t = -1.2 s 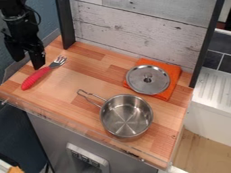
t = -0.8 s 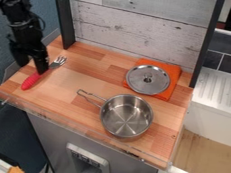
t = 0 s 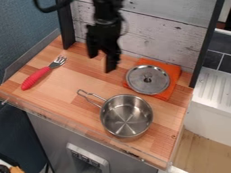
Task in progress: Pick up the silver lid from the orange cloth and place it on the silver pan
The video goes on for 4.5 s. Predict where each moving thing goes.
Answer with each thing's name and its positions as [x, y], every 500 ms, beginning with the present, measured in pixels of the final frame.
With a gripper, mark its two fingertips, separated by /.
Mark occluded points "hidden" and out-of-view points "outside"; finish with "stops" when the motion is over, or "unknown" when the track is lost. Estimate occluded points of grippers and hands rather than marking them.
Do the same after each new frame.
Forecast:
silver lid: [148, 79] [148, 79] [148, 80] [148, 80] [147, 80] [148, 74] [138, 98] [134, 103] [130, 109] [126, 114]
black robot gripper: [92, 57]/[110, 72] [119, 65]/[137, 79] [133, 72]/[149, 81] [142, 78]/[154, 82] [143, 78]/[151, 82] [144, 72]/[151, 75] [132, 95]/[141, 99] [127, 99]/[140, 105] [122, 102]/[140, 111] [116, 105]/[139, 117]

